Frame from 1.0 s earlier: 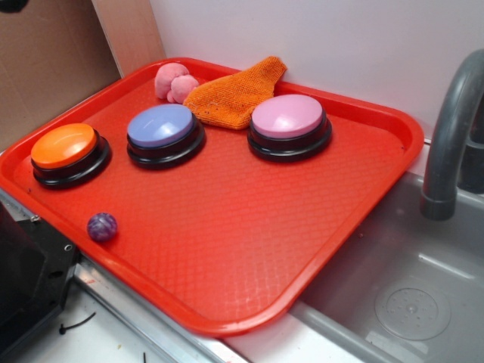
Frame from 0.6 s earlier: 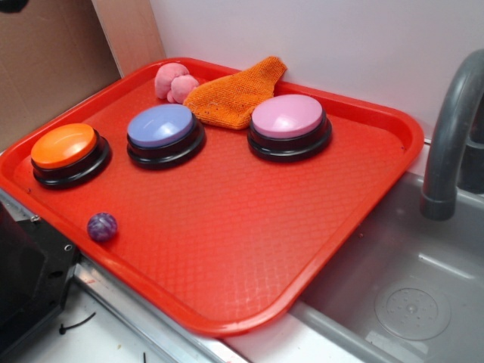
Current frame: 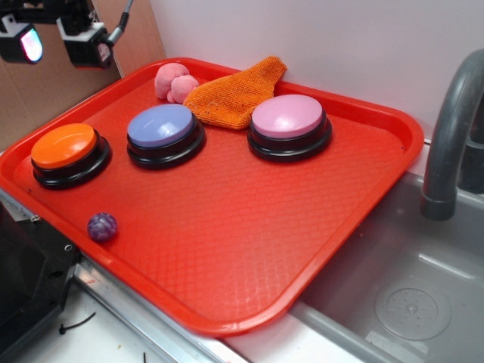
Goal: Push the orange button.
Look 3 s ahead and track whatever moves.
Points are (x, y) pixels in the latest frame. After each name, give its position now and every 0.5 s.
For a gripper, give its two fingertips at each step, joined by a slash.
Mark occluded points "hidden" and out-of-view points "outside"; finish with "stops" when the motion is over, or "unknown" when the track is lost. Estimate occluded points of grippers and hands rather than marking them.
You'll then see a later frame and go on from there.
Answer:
robot's right gripper: (35, 59)/(92, 63) (19, 93)/(71, 95) (43, 121)/(89, 129) (48, 129)/(92, 139) (40, 98)/(86, 105) (35, 76)/(83, 82) (32, 62)/(81, 68)

